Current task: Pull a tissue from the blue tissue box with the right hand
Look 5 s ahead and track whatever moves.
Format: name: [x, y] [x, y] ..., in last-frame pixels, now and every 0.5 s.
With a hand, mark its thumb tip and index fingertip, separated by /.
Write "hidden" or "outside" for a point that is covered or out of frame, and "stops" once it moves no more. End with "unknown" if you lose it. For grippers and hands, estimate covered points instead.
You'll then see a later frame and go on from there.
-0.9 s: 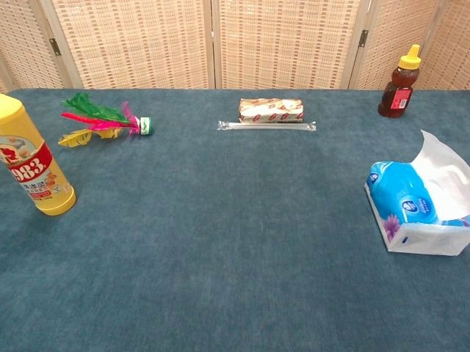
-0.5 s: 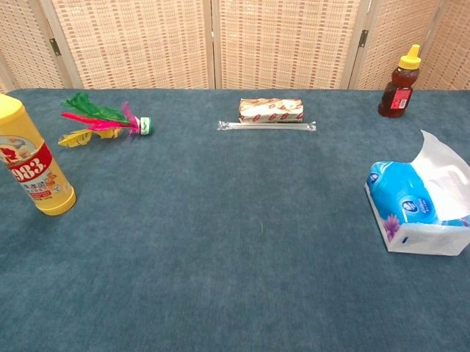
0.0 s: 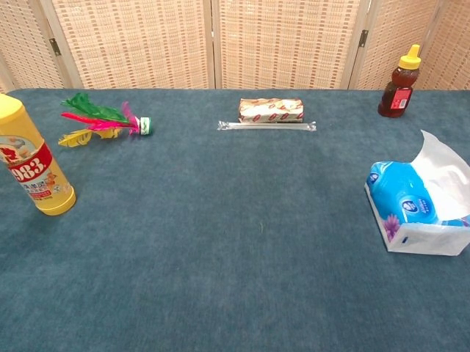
white tissue: [445, 178] [445, 178] [445, 178] [445, 178] [445, 179] [446, 179] [446, 179] [447, 180] [448, 185] [445, 159] [427, 195]
black five-fingered robot hand: outside [469, 128]/[457, 101] [469, 159]/[462, 135] [469, 169]/[465, 146] [469, 165]/[437, 143] [469, 163]/[416, 144] [469, 168]/[428, 146] [469, 182]/[438, 170] [462, 185]/[453, 178] [469, 107]/[466, 102] outside

